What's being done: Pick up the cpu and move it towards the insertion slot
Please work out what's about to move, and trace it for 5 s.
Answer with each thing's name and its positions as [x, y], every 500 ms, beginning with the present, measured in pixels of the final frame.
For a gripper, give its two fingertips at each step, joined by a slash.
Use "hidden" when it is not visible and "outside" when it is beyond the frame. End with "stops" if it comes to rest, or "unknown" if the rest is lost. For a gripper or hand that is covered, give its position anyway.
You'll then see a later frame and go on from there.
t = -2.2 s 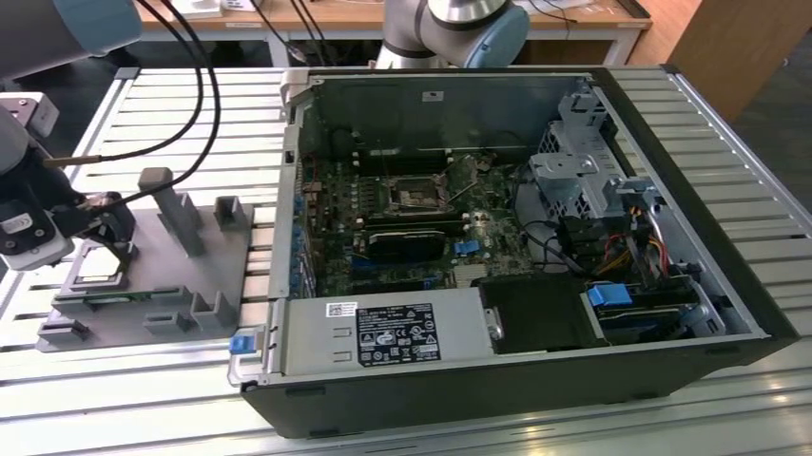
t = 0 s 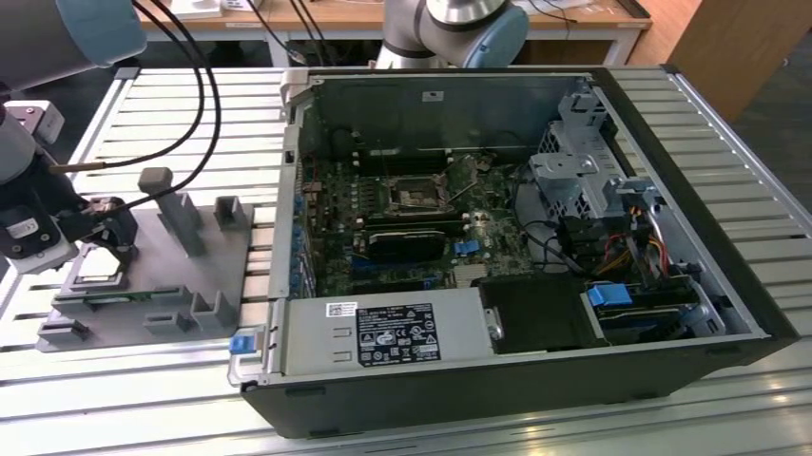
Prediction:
gripper: [123, 258]/[63, 261] [124, 257]/[65, 261] [125, 258]/[66, 261] [126, 259]/[68, 262] [127, 260]/[70, 263] [127, 262]/[71, 265] [128, 263]/[72, 266] [127, 263]/[74, 266] [125, 264]/[77, 267] stops

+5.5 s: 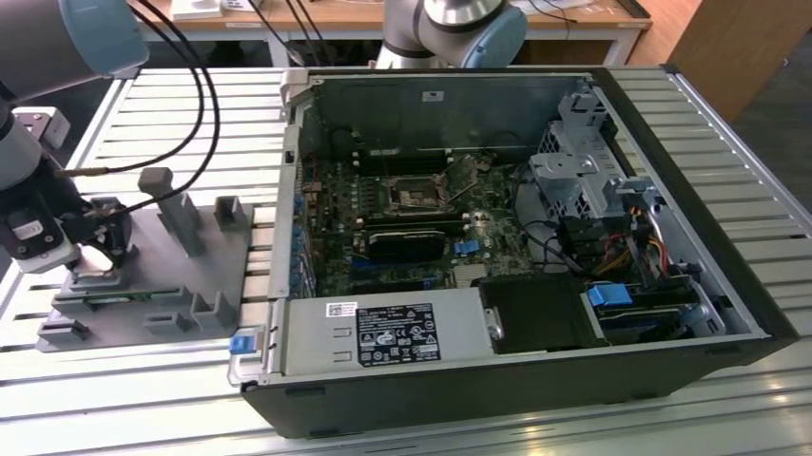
silver square CPU: [94, 258] [80, 247] [68, 236] [58, 226] [47, 215] [37, 204] [25, 192] [11, 177] [3, 167] hidden [0, 143]
gripper: [118, 261]/[79, 263] [109, 251]/[69, 253] [99, 241]/[57, 243] [89, 229]/[45, 231] [78, 216]/[32, 218] [68, 206]/[21, 207] [60, 195]/[11, 197] [46, 180]/outside [31, 163]/outside [15, 145]/outside [18, 142]/outside

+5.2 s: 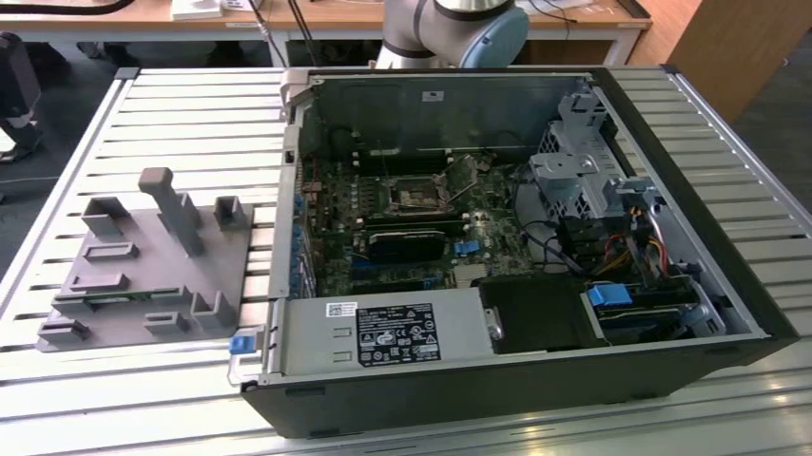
silver square CPU: [0, 143] [15, 140] [39, 139] [67, 138] [95, 138] [122, 137] [149, 136] [176, 136] [202, 135] [227, 134] [252, 133]
gripper: [24, 142]/outside [46, 142]/outside [73, 141]/[17, 142] [100, 140]/[45, 141] [127, 139]/[73, 140] [153, 139]/[100, 139] [179, 138]/[127, 138] [205, 137]/[153, 138] [230, 137]/[180, 137] [255, 136]/[205, 137] [280, 136]/[231, 136]

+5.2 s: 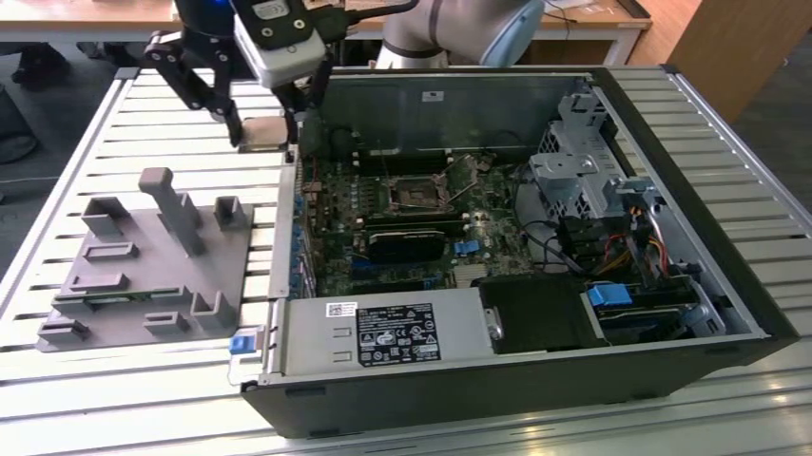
silver square CPU: [263, 133] [287, 132] [310, 131] [331, 130] [340, 125] [344, 119] [348, 113] [353, 106] [360, 103] [370, 99] [380, 97]
gripper: [289, 136]/[241, 136] [314, 135]/[266, 136] [337, 135]/[290, 135] [357, 134]/[311, 134] [364, 129]/[318, 129] [367, 122]/[323, 122] [371, 116]/[327, 116] [375, 110]/[333, 110] [380, 105]/[339, 105] [390, 102]/[350, 103] [400, 99]/[360, 100]

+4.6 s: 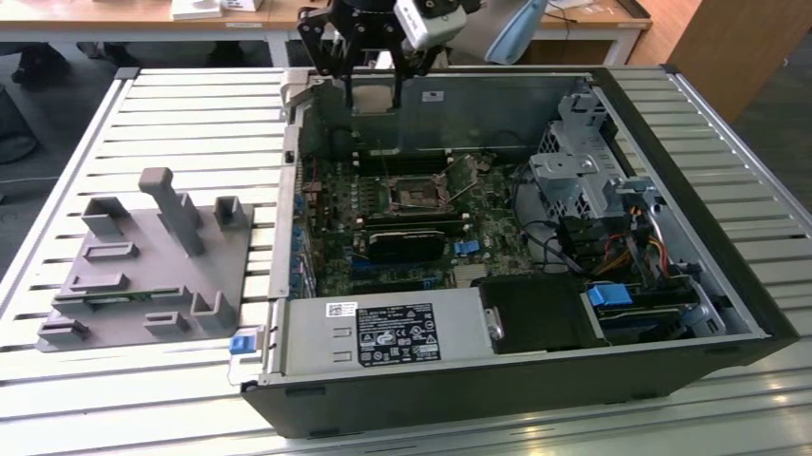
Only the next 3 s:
silver square CPU: [372, 99] [382, 97] [393, 95] [404, 93] [414, 92] [423, 90] [433, 89]
gripper: [392, 102]/[352, 102] [402, 99]/[362, 99] [411, 97]/[372, 97] [422, 95]/[383, 95] [433, 94]/[395, 94] [446, 93]/[408, 94] [454, 93]/[416, 93]

